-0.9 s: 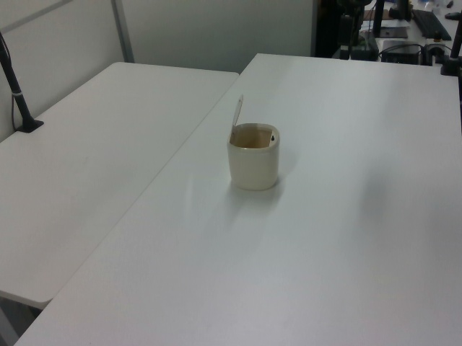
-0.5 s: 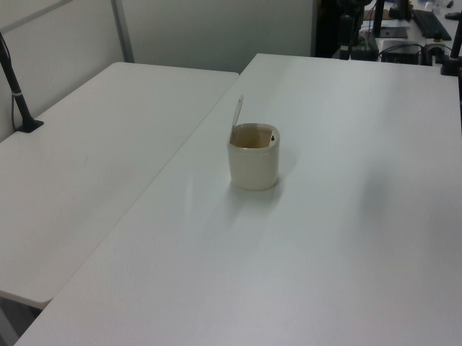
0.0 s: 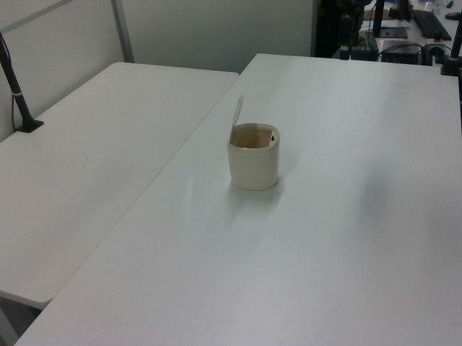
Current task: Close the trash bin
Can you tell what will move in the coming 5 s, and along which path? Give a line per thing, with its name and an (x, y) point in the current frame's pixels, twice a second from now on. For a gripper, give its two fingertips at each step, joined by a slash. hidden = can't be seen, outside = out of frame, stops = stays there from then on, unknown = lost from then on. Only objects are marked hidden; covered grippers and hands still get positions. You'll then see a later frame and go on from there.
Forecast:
cream trash bin lid: (237, 118) (237, 118) (237, 118) (237, 118) (237, 118) (237, 118) (241, 121) (249, 130) (253, 134) stops
gripper: (356, 49)/(346, 63) (346, 50)/(343, 65) (308, 69)/(306, 72) (266, 78)/(266, 79) (232, 87)/(232, 87) (229, 100)/(229, 100) (241, 109)/(241, 109) (264, 121)/(264, 121) (270, 133)/(270, 133) (271, 135)/(270, 135) (295, 98)/(293, 98)

